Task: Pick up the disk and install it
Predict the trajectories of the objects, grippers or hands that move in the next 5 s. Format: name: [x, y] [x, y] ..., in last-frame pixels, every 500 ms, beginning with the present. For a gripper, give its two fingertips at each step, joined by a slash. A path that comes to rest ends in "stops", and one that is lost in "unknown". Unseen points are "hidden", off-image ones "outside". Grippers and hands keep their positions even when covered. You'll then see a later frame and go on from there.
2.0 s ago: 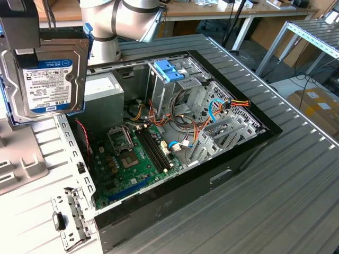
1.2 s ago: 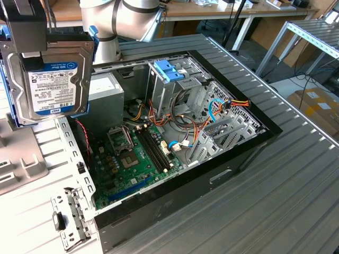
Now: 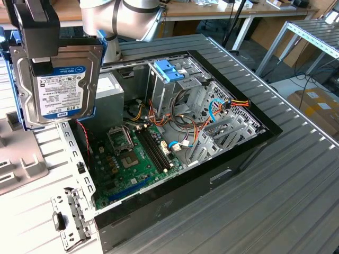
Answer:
hard disk in blue caddy: [57, 83] [60, 84] [63, 85] [67, 87] [71, 89] [75, 91] [79, 93] [83, 94] [87, 96] [91, 97] [94, 99]
gripper: [43, 62]/[50, 77] [47, 64]/[55, 79] [51, 66]/[58, 81] [54, 67]/[62, 82] [58, 69]/[65, 84] [63, 71]/[70, 86] [67, 73]/[75, 88] [71, 75]/[79, 90] [75, 77]/[83, 92] [79, 79]/[87, 94] [83, 81]/[91, 96]

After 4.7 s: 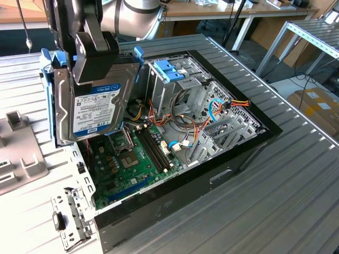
hard disk in blue caddy: [92, 98] [95, 100] [99, 101] [101, 102] [104, 103] [108, 105] [112, 107] [116, 108] [120, 110] [124, 111] [128, 113]
gripper: [81, 80]/[89, 95] [84, 81]/[93, 97] [87, 83]/[96, 98] [90, 84]/[99, 100] [93, 86]/[102, 102] [97, 87]/[106, 103] [102, 89]/[111, 105] [106, 90]/[116, 106] [111, 91]/[121, 107] [115, 93]/[125, 109] [120, 95]/[130, 111]

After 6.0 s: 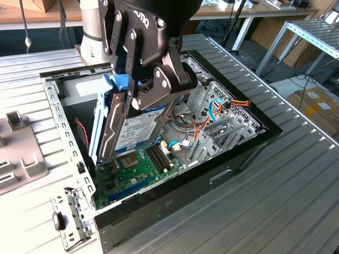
hard disk in blue caddy: [136, 116] [139, 117] [143, 118] [147, 120] [151, 121] [155, 123] [159, 124] [163, 125] [171, 128] [180, 130] [189, 132]
gripper: [128, 98]/[139, 114] [133, 99]/[143, 115] [137, 100]/[147, 116] [141, 101]/[152, 117] [146, 102]/[157, 119] [150, 104]/[162, 120] [155, 105]/[166, 121] [159, 106]/[170, 122] [175, 111]/[187, 127] [186, 113]/[198, 130] [189, 113]/[202, 129]

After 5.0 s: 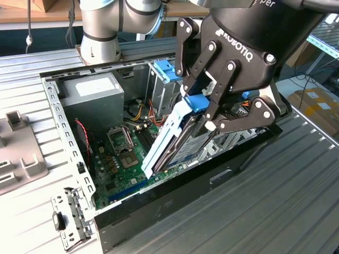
hard disk in blue caddy: [189, 132] [195, 130] [200, 128] [204, 126] [209, 124] [214, 122] [217, 121] [222, 119] [227, 117] [230, 115] [235, 113]
gripper: [189, 113]/[202, 129] [196, 110]/[208, 126] [201, 109]/[213, 124] [205, 107]/[218, 122] [209, 105]/[221, 121] [214, 104]/[226, 118] [218, 102]/[230, 116] [223, 100]/[235, 114] [228, 98]/[240, 112] [231, 97]/[243, 111] [236, 95]/[248, 109]

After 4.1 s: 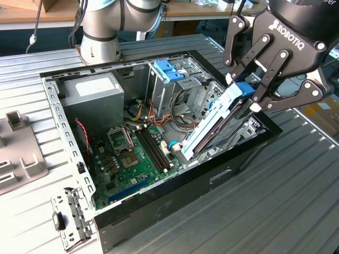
hard disk in blue caddy: [228, 116] [231, 115] [236, 113] [240, 111] [244, 109] [247, 108] [250, 107] [254, 105] [258, 103] [263, 101] [266, 100]
gripper: [228, 98]/[240, 112] [232, 97]/[244, 110] [237, 95]/[249, 108] [242, 93]/[254, 106] [245, 92]/[257, 105] [248, 91]/[260, 103] [252, 89]/[263, 102] [255, 88]/[267, 100] [259, 87]/[270, 99] [264, 84]/[276, 96] [268, 83]/[280, 94]

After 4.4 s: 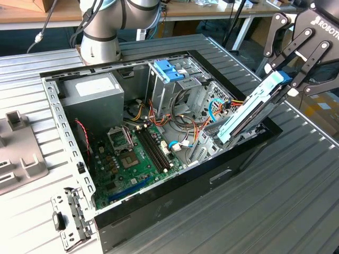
hard disk in blue caddy: [262, 102] [266, 100] [269, 99] [273, 97] [276, 96] [277, 95] [279, 95] [279, 95] [279, 95] [278, 95] [275, 96]
gripper: [263, 85]/[275, 97] [267, 83]/[279, 95] [272, 82]/[283, 93] [276, 80]/[287, 91] [279, 79]/[290, 90] [280, 78]/[292, 89] [282, 77]/[293, 88] [282, 77]/[293, 88] [282, 77]/[293, 88] [281, 78]/[292, 89] [278, 79]/[289, 90]

